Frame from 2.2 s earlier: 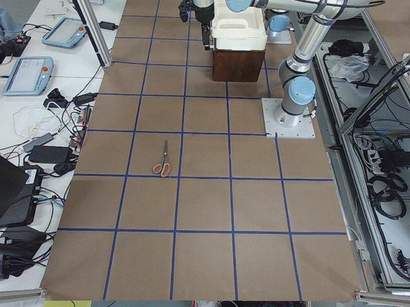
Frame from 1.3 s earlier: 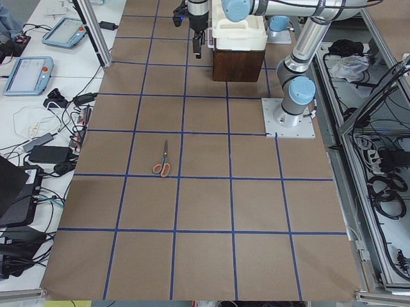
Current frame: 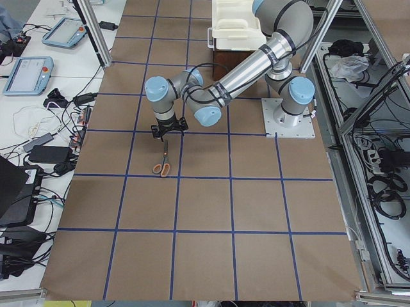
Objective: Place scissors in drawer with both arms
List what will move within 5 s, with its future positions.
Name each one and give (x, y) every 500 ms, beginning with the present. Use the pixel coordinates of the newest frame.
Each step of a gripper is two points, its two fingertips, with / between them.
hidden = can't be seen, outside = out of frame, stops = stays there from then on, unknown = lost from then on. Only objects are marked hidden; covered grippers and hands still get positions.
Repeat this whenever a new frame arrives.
orange-handled scissors: (163, 162) (163, 162) (163, 162) (163, 162) (163, 162) (162, 163) (161, 163) (160, 164) (157, 155) (156, 147) (157, 145)
left gripper: (162, 141)/(183, 135) (160, 147)/(179, 144) (158, 153)/(176, 153) (156, 159)/(173, 162) (156, 160)/(172, 163) (157, 160)/(170, 163) (157, 161)/(167, 163) (158, 162)/(164, 163) (156, 154)/(160, 154) (155, 146)/(159, 146) (156, 144)/(160, 144)
right gripper: outside outside outside (183, 34)/(200, 30) (185, 37)/(201, 33) (188, 38)/(203, 34) (191, 39)/(206, 34) (193, 39)/(208, 34) (196, 41)/(210, 35) (197, 42)/(211, 36) (198, 44)/(212, 38)

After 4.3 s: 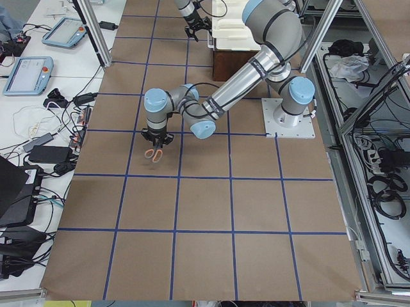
orange-handled scissors: (156, 148) (157, 146) (158, 144) (159, 139) (162, 126) (164, 113) (170, 97) (177, 79) (182, 69) (184, 68) (185, 67)
wooden drawer with white handle: (229, 42) (229, 42) (229, 42) (229, 42) (228, 42) (227, 42) (223, 42) (219, 42) (214, 42) (209, 42) (204, 42)
left gripper: (154, 146)/(158, 147) (156, 144)/(159, 145) (157, 142)/(161, 143) (158, 138)/(162, 139) (160, 124)/(165, 125) (163, 111)/(168, 112) (168, 94)/(174, 95) (176, 75)/(182, 76) (180, 65)/(187, 66) (182, 64)/(188, 65) (183, 63)/(190, 63)
right gripper: (197, 42)/(211, 36) (198, 43)/(212, 37) (198, 45)/(212, 39) (198, 46)/(211, 40) (196, 46)/(209, 40) (195, 46)/(206, 41) (191, 46)/(201, 42) (188, 46)/(196, 42) (184, 46)/(191, 43) (179, 45)/(187, 42) (174, 44)/(183, 41)

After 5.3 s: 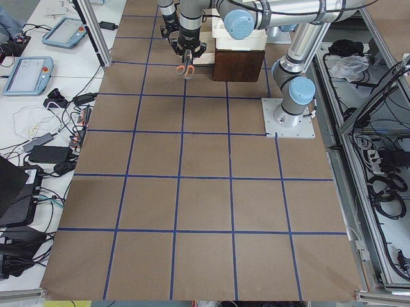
orange-handled scissors: (186, 66) (186, 66) (186, 66) (186, 66) (187, 61) (188, 56) (187, 50) (185, 43) (185, 38) (187, 36) (191, 36)
left gripper: (184, 62)/(191, 63) (184, 62)/(191, 63) (184, 62)/(191, 63) (184, 62)/(191, 63) (184, 58)/(191, 58) (184, 53)/(192, 53) (184, 46)/(191, 47) (182, 40)/(190, 40) (182, 35)/(190, 35) (184, 32)/(191, 33) (187, 32)/(194, 33)
right gripper: (172, 44)/(181, 41) (168, 42)/(181, 39) (165, 40)/(181, 36) (162, 37)/(179, 34) (162, 29)/(179, 26) (163, 20)/(179, 17) outside outside outside outside outside

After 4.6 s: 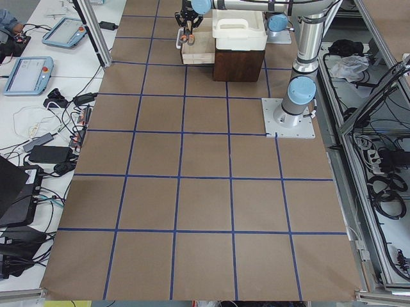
orange-handled scissors: (188, 35) (191, 36) (195, 37) (197, 38) (199, 40) (200, 41) (201, 41) (201, 41) (201, 44) stops
left gripper: (184, 31)/(192, 32) (188, 33)/(195, 33) (192, 34)/(198, 35) (194, 36)/(201, 36) (196, 37)/(202, 38) (198, 38)/(204, 39) (198, 39)/(204, 39) (199, 39)/(205, 40) (196, 39)/(206, 39) (193, 36)/(204, 36) (188, 32)/(200, 32)

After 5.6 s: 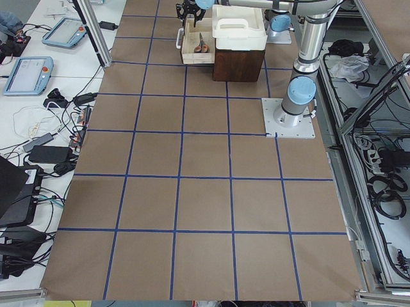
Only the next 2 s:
left gripper: (183, 27)/(195, 27) (181, 27)/(197, 27) (184, 36)/(195, 32) (187, 45)/(192, 38) (193, 43)/(195, 37)

